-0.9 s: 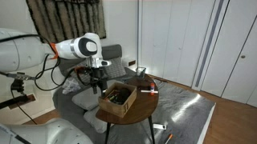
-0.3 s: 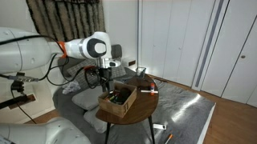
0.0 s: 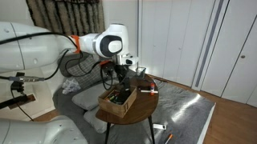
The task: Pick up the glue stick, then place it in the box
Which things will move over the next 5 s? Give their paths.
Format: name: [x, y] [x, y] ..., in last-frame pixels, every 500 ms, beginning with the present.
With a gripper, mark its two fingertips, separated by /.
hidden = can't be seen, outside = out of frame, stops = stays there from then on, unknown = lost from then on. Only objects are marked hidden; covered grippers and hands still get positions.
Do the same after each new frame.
orange and white glue stick: [152, 89] [152, 89] [152, 89] [152, 89] [152, 89] [152, 89] [152, 89] [152, 89] [152, 89] [149, 87] [145, 84]
gripper: [127, 93]/[122, 85] [144, 80]/[140, 73] [149, 82]/[144, 75] [155, 83]/[148, 75] [153, 82]/[147, 74] [155, 87]/[149, 79] [157, 89]/[152, 82] [155, 88]/[150, 81] [154, 89]/[150, 83] [153, 89]/[151, 86] [148, 84]/[146, 82]

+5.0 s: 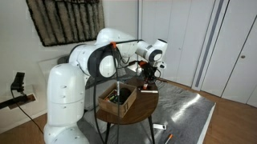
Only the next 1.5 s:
orange and white glue stick: [145, 84] [132, 76] [122, 80] [118, 90]
white marker: [149, 92] [149, 95] [148, 101] [146, 107]
gripper: [148, 84]/[146, 82] [134, 74]/[132, 72] [123, 78]/[120, 76] [129, 84]/[121, 77]

